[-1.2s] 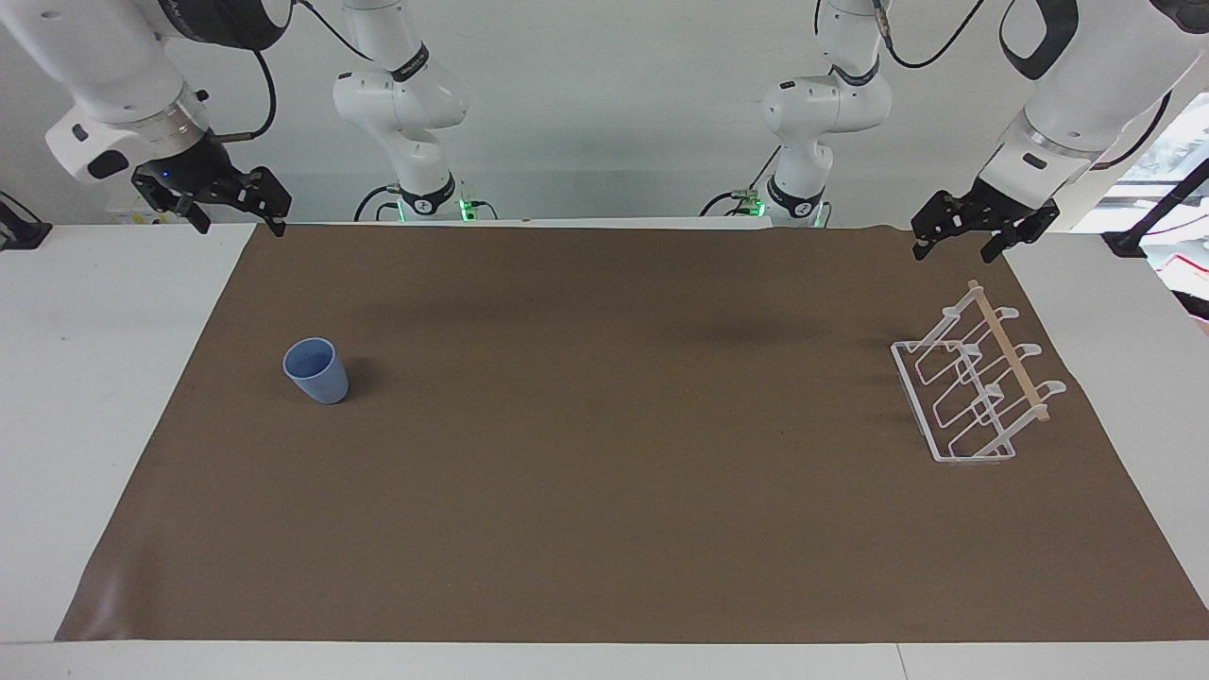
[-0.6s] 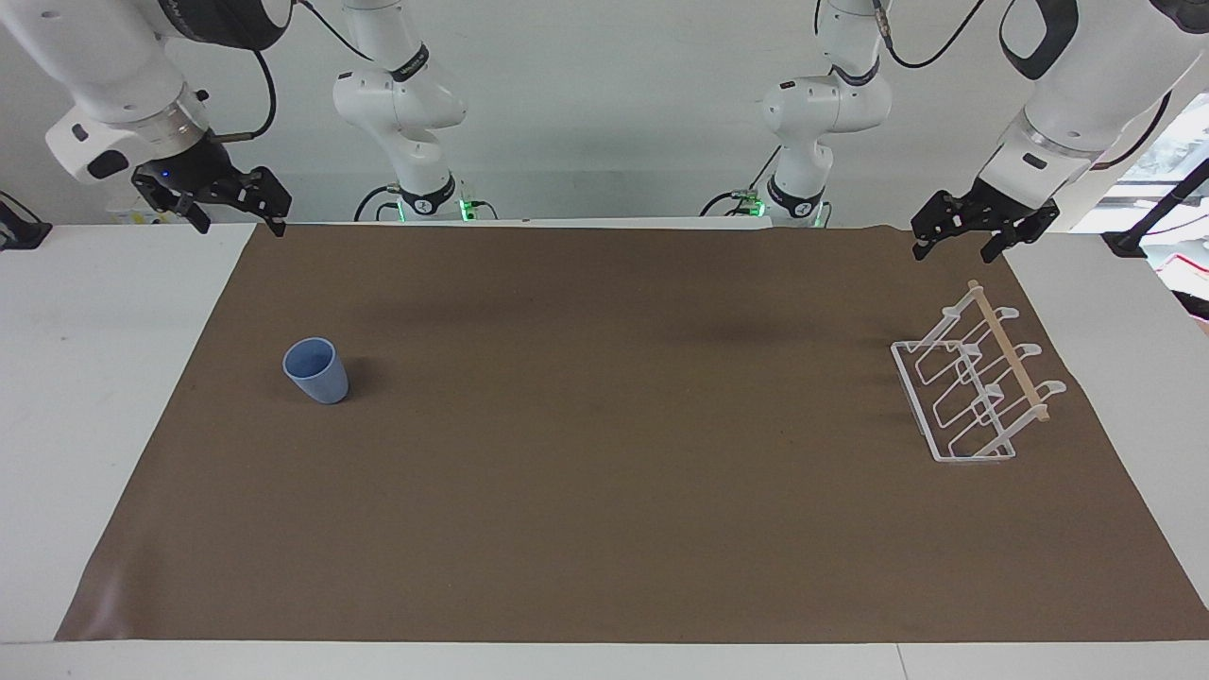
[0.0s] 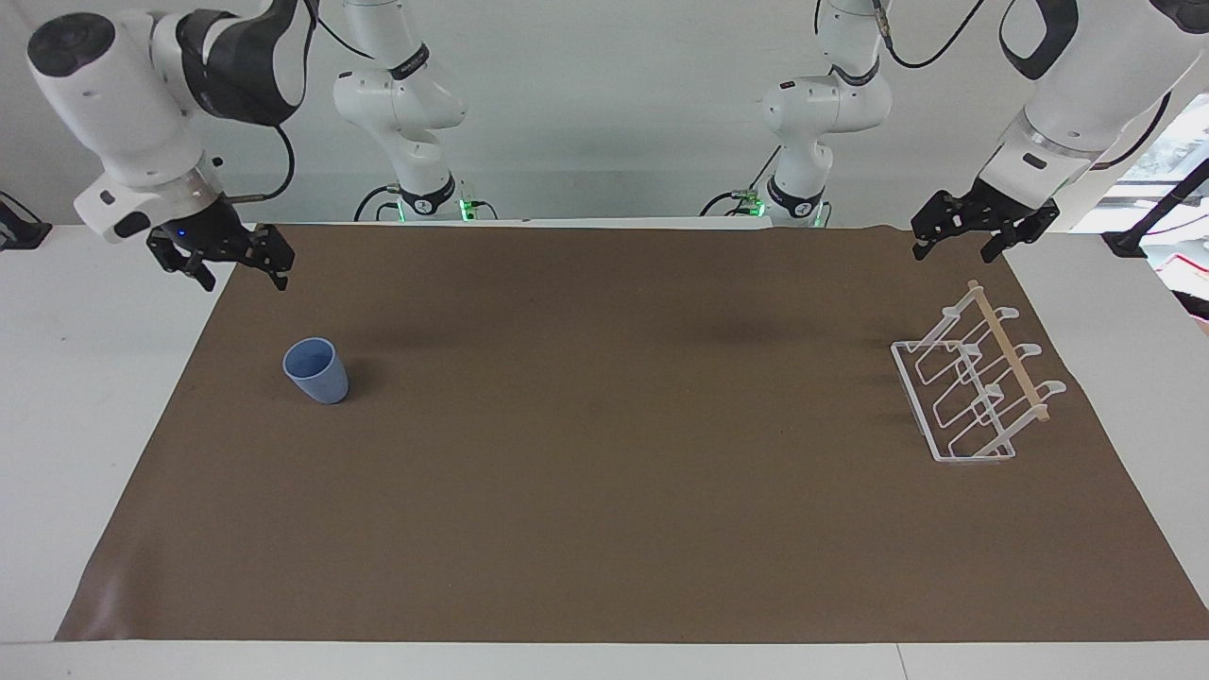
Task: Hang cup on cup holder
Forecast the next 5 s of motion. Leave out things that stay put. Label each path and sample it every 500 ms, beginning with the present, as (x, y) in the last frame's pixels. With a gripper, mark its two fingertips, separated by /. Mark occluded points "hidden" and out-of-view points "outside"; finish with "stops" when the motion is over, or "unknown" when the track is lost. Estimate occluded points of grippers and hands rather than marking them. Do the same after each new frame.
blue plastic cup: (315, 370) (315, 370) (316, 370) (322, 366) (368, 342) (491, 282) (585, 258) (638, 251) (647, 255) (648, 258) (695, 267)
robot's left gripper: (922, 252)/(986, 254) (922, 252)/(986, 254) (922, 252)/(986, 254) (922, 252)/(986, 254) (927, 256)/(985, 249) (860, 273)/(889, 236) (779, 251)/(769, 201) (711, 259)/(693, 208) (672, 287)/(660, 241) (666, 293)/(660, 254) (705, 294)/(699, 254)
robot's right gripper: (214, 285)/(281, 284) (248, 349)/(306, 347) (273, 365)/(314, 363) (297, 366)/(303, 366) (346, 346)/(348, 345) (475, 295)/(477, 293) (578, 270)/(580, 268) (620, 261)/(621, 260) (629, 265)/(630, 263) (629, 272)/(631, 270) (620, 276)/(634, 262)

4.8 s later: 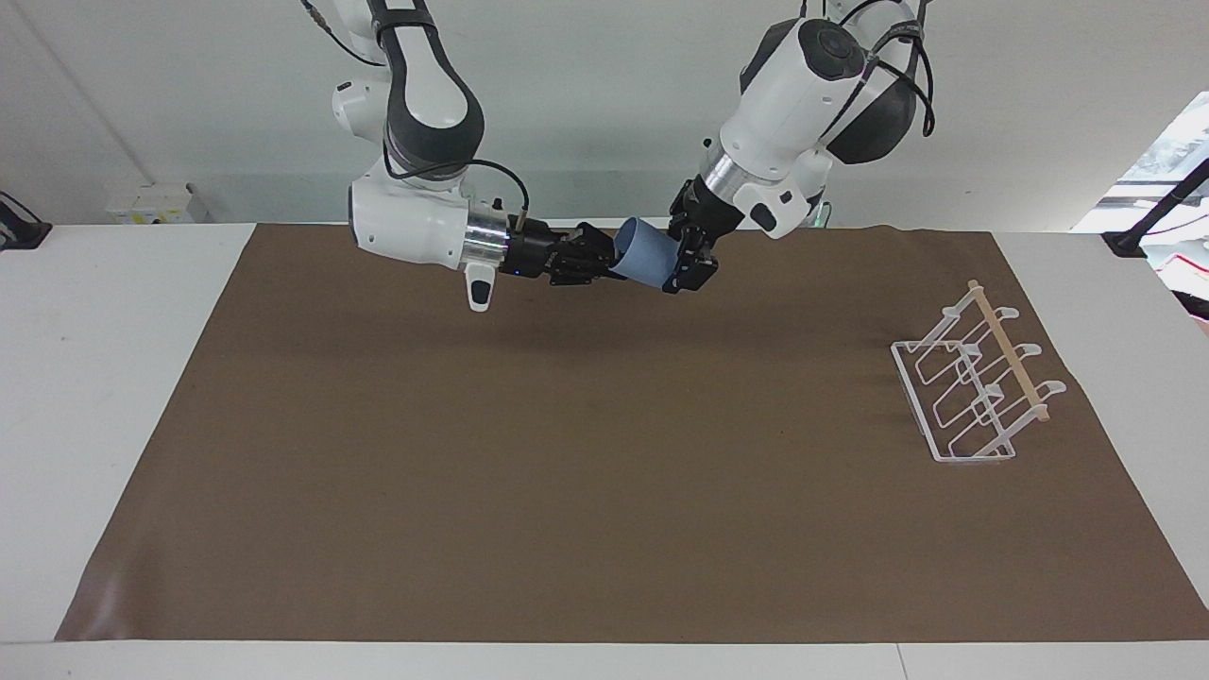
blue plastic cup: (650, 257) (779, 285) (934, 308) (1003, 344) (1026, 367) (1015, 372) (985, 394) (968, 408) stops
robot's left gripper: (670, 288)/(666, 249) (806, 310)/(796, 271) (969, 324)/(956, 281) (1044, 377)/(1029, 330) (1052, 389)/(1035, 344) (1046, 390)/(1028, 348) (1022, 393)/(1004, 351) (1007, 393)/(978, 344) (994, 387)/(983, 331) (975, 374)/(996, 323) (968, 308)/(1010, 271)
robot's right gripper: (629, 271)/(636, 264) (545, 305)/(574, 278) (385, 337)/(436, 322) (233, 241)/(303, 242) (225, 225)/(296, 229) (228, 224)/(298, 228) (238, 222)/(307, 223) stops

